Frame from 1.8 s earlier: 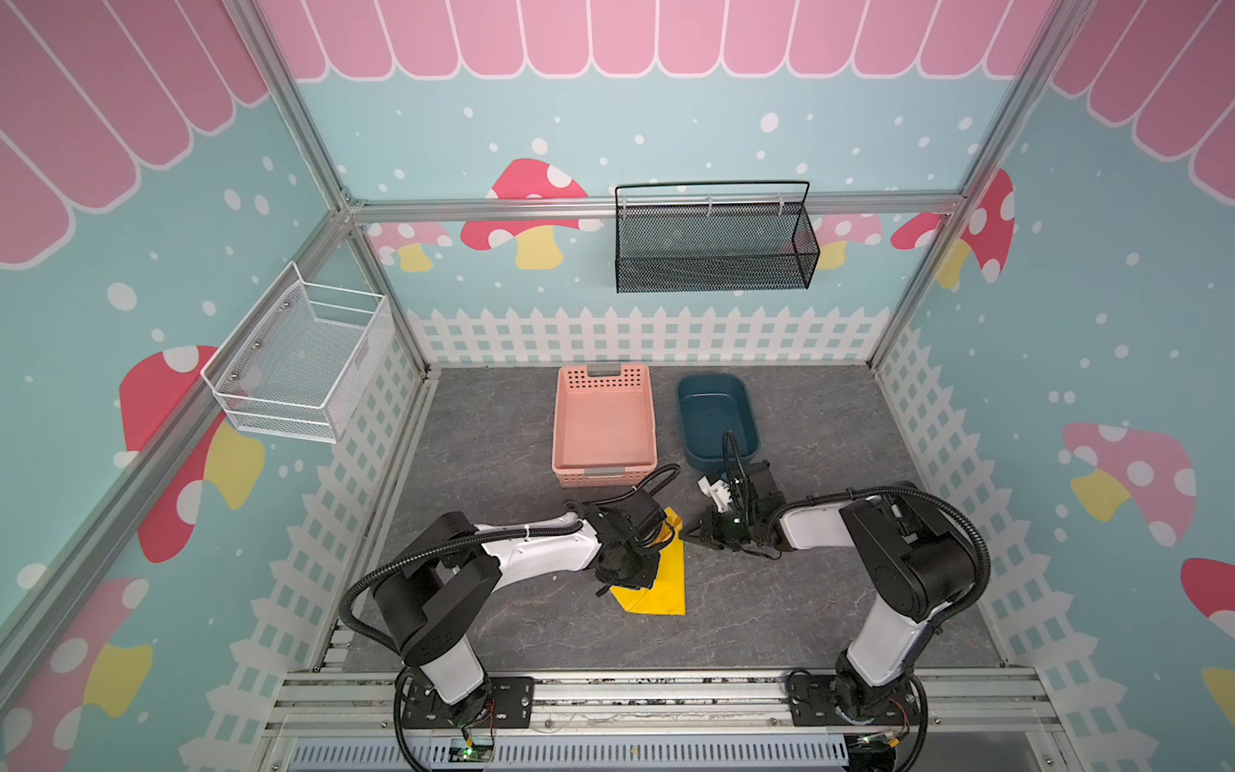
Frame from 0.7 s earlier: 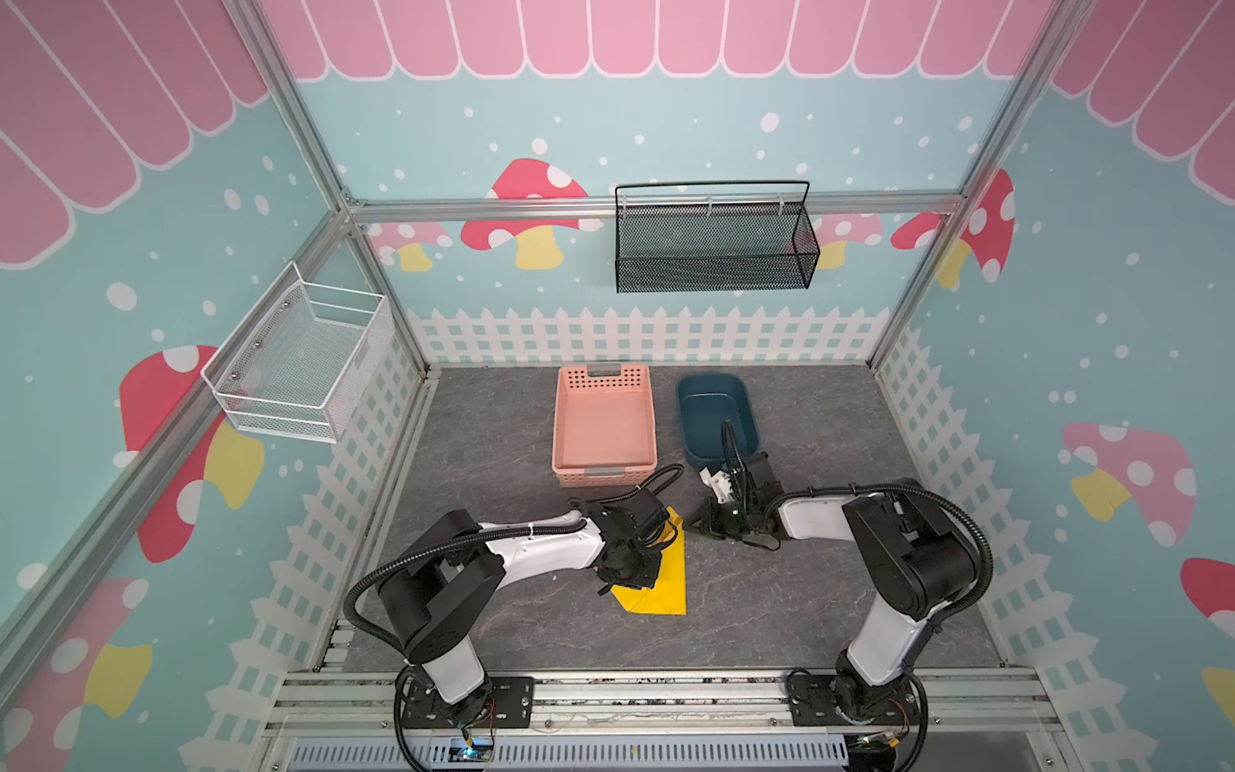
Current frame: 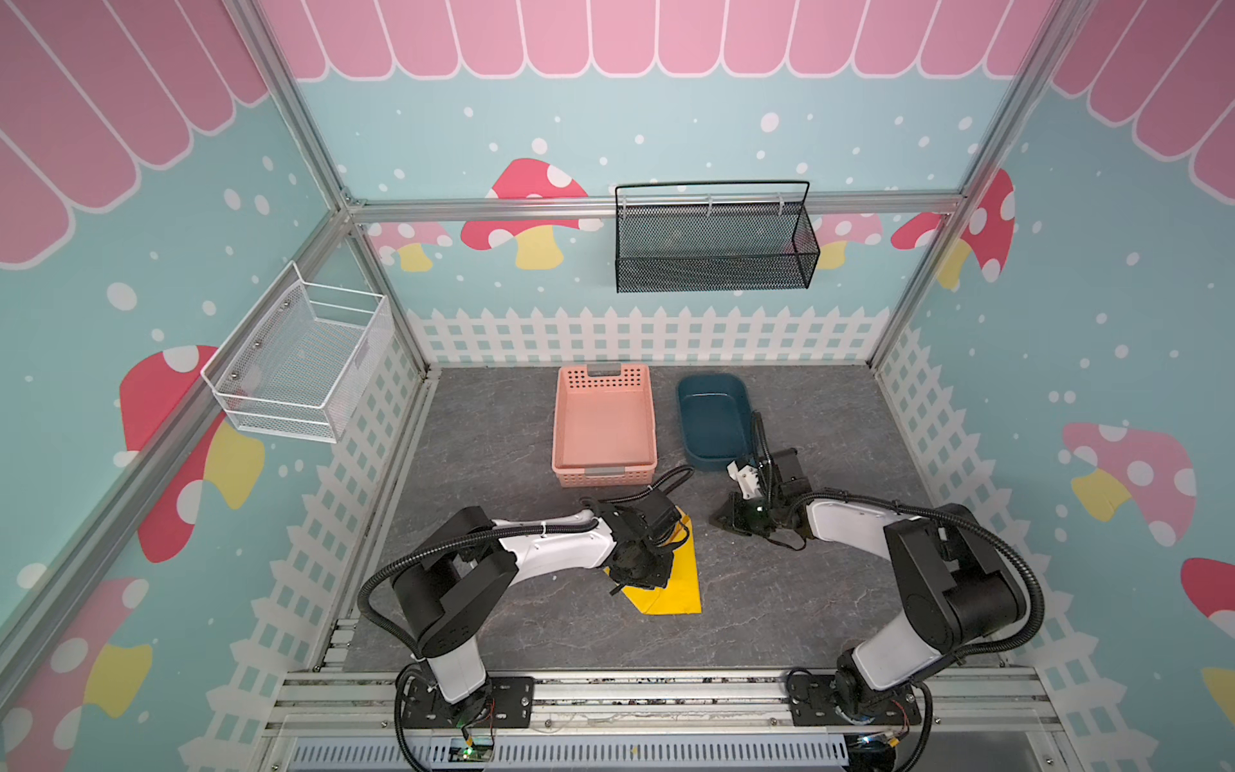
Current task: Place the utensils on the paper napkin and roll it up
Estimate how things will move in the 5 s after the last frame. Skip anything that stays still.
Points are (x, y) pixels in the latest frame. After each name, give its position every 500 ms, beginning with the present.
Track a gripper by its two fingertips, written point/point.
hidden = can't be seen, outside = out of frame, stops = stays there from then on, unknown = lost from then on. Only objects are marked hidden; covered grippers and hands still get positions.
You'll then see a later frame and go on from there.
robot's left gripper: (657, 581)/(658, 582) (651, 583)/(652, 583) (648, 582)/(649, 582) (649, 581)/(650, 581) (650, 581)/(650, 581) (650, 581)/(650, 581) (650, 581)/(650, 581) (631, 569)/(631, 569) (599, 592)/(609, 587) (614, 578)/(625, 572) (612, 562)/(627, 554)
robot's right gripper: (710, 520)/(711, 521) (676, 541)/(676, 542) (654, 571)/(655, 571) (650, 591)/(651, 591) stops

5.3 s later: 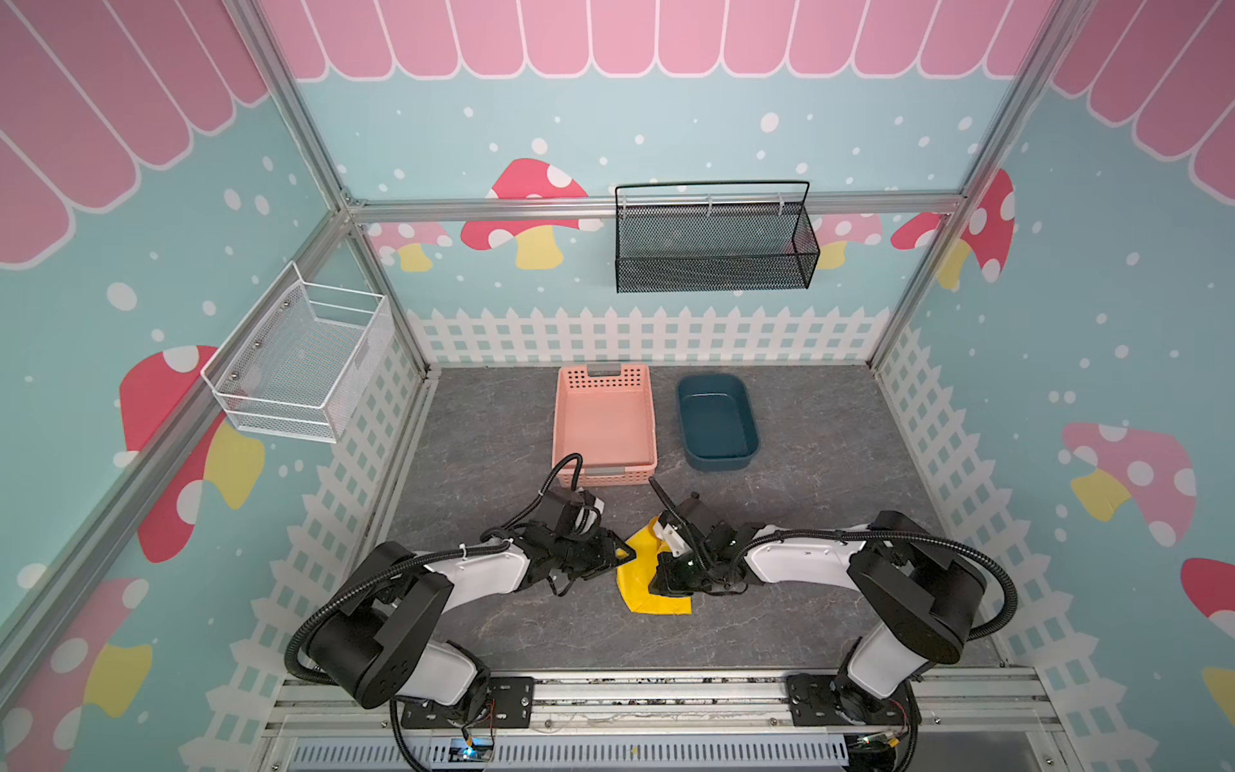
yellow paper napkin: (654, 573) (652, 573) (653, 573) (655, 573) (659, 571) (665, 568) (667, 566) (669, 565) (673, 565) stops
robot's left gripper: (621, 563)/(635, 556) (622, 582)/(637, 575) (617, 559)/(629, 555) (616, 560)/(618, 560) (639, 555)/(640, 555) (664, 562)/(664, 562) (665, 559)/(666, 559) (667, 558)/(667, 558) (680, 550)/(680, 550) (694, 560)/(695, 560) (695, 559)/(696, 559)
robot's right gripper: (651, 590)/(651, 590) (651, 590)/(651, 590) (651, 590)/(651, 590) (651, 590)/(651, 590) (650, 589)/(651, 589) (654, 591)/(655, 591) (669, 597)/(669, 597) (674, 605)/(675, 606) stops

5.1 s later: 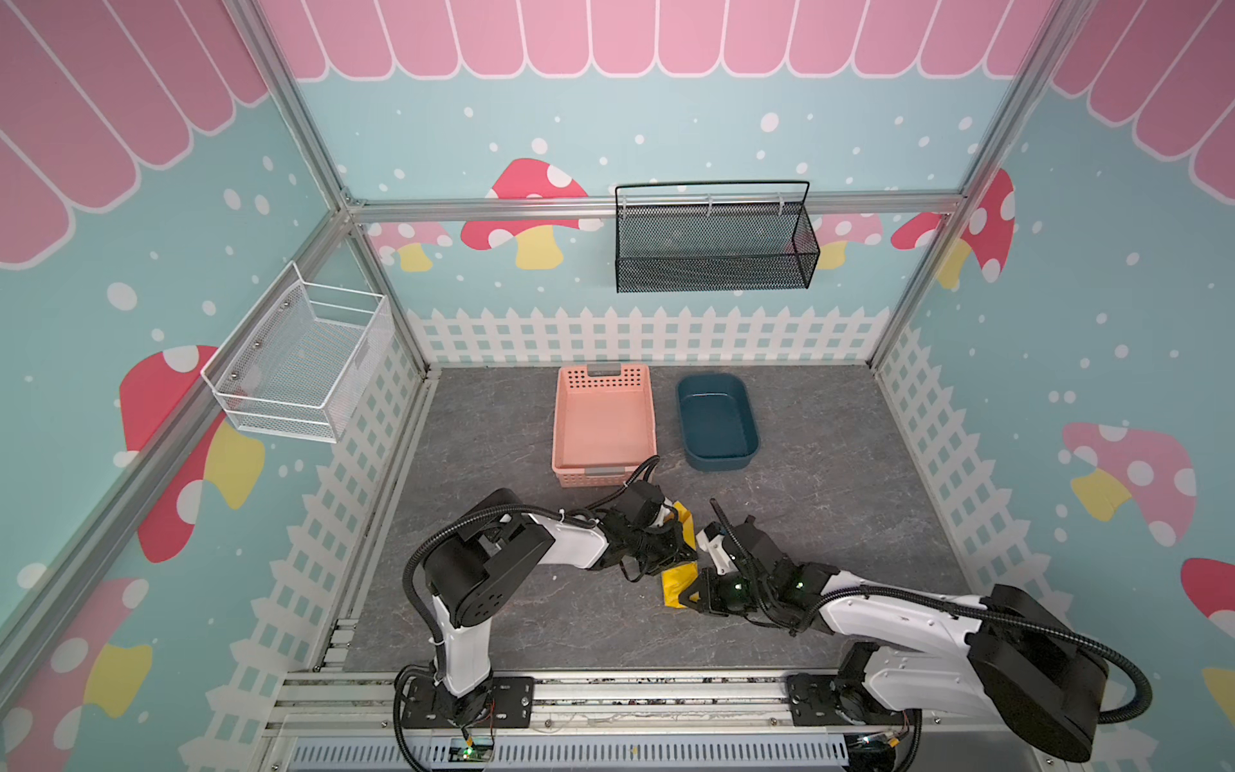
yellow paper napkin: (679, 560) (679, 557) (679, 556) (686, 556) (696, 557) (706, 559) (710, 560) (706, 558) (697, 556) stops
robot's left gripper: (696, 558)/(696, 558) (697, 554)/(697, 554) (697, 554)/(697, 554) (710, 542)/(710, 542) (715, 545)/(715, 545) (721, 544)/(722, 544) (735, 555)/(735, 555) (720, 551)/(721, 551) (714, 547)/(714, 547) stops
robot's right gripper: (680, 599)/(681, 599) (692, 595)/(692, 596) (690, 600)/(691, 600) (686, 601)/(687, 601) (688, 601)/(688, 601) (695, 605)/(696, 605) (699, 605)/(700, 605) (705, 596)/(713, 599) (695, 590)/(705, 597) (694, 591)/(697, 594) (691, 586)/(697, 590)

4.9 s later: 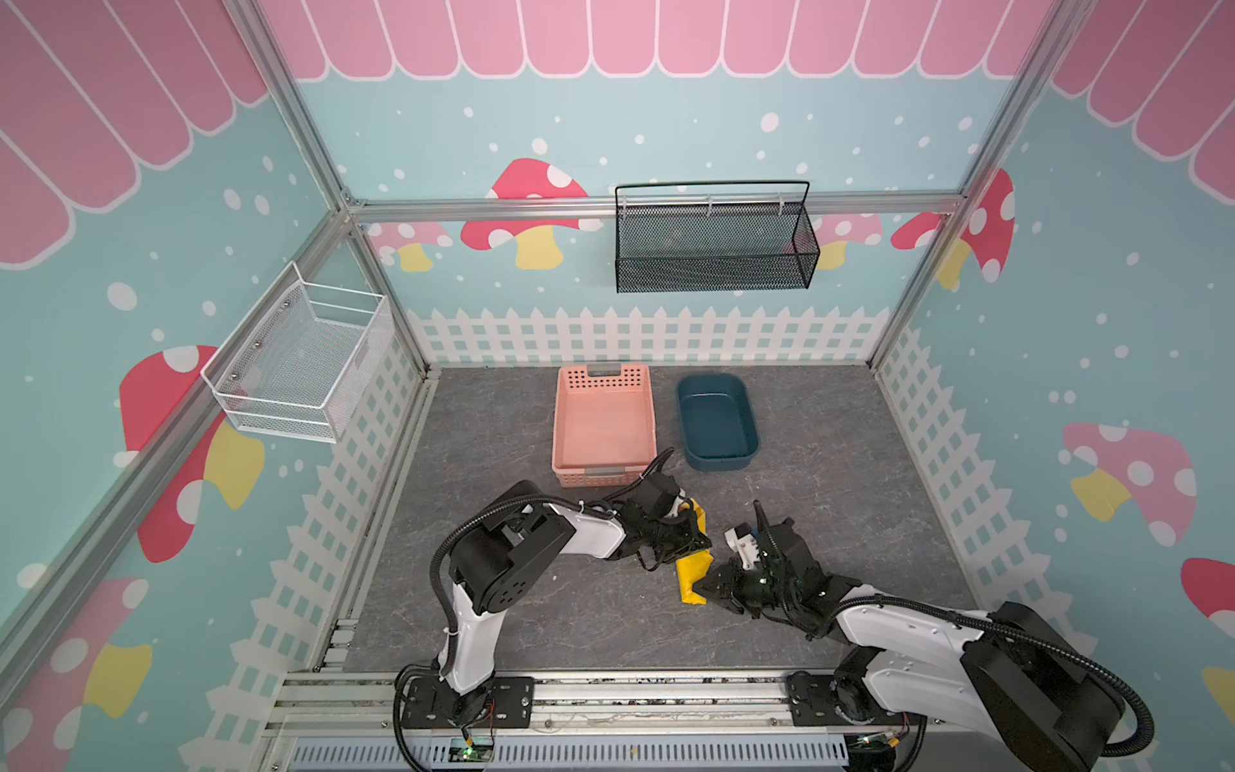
robot's left gripper: (709, 545)/(709, 544) (709, 545)/(709, 544) (708, 544)/(708, 544) (706, 544)/(707, 544) (703, 541)/(703, 540) (719, 546)/(720, 546) (720, 553)/(720, 553) (721, 554)/(722, 554) (720, 552)/(722, 552) (712, 518)/(724, 519) (684, 553)/(686, 553)
robot's right gripper: (693, 587)/(697, 591) (690, 584)/(695, 589) (694, 587)/(694, 588) (703, 597)/(704, 597) (703, 599)/(704, 600) (701, 599)/(702, 600) (702, 599)/(703, 600) (714, 601)/(715, 601) stops

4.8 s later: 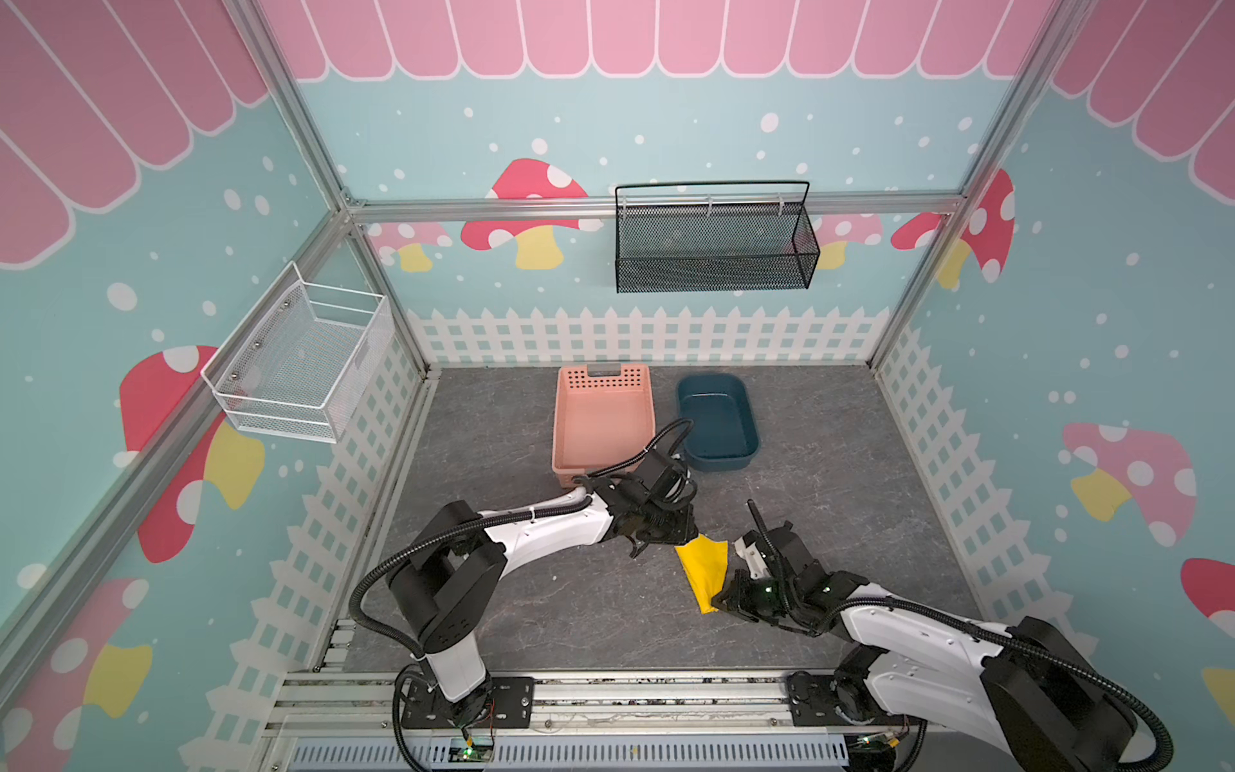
robot's left gripper: (691, 534)/(697, 534) (692, 558)/(692, 558) (696, 561)/(697, 561) (698, 561)/(698, 561) (698, 561)/(699, 561) (698, 562)/(699, 562) (698, 568)/(698, 568) (697, 567)/(698, 567) (688, 563)/(692, 563) (693, 541)/(695, 541) (692, 543)/(693, 543)

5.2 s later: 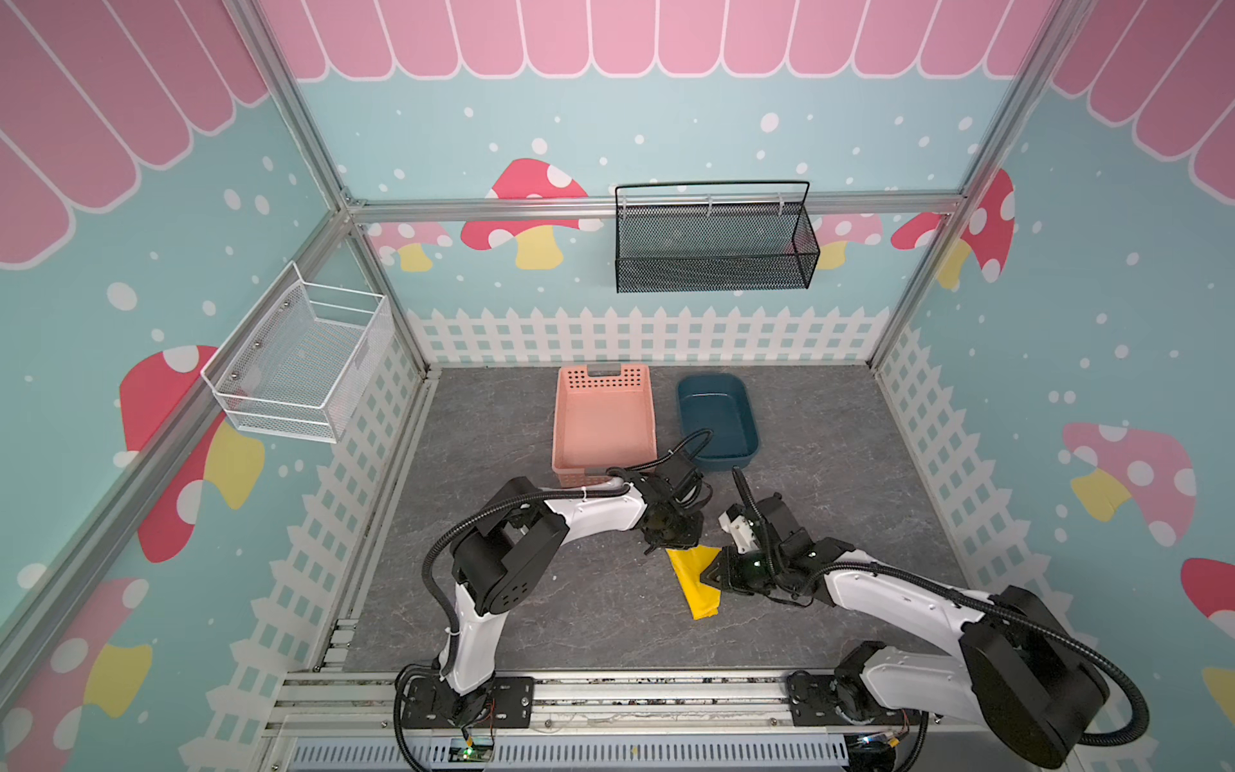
robot's left gripper: (692, 543)/(693, 543) (693, 544)/(693, 544) (693, 544)/(694, 544) (693, 544)/(694, 544) (691, 543)/(694, 543) (670, 530)/(684, 529) (660, 566)/(677, 557) (673, 569)/(689, 558) (678, 578)/(694, 567) (679, 568)/(695, 557) (682, 554)/(697, 546)
robot's right gripper: (701, 578)/(709, 580) (713, 596)/(725, 602) (705, 563)/(714, 566) (697, 574)/(698, 574) stops

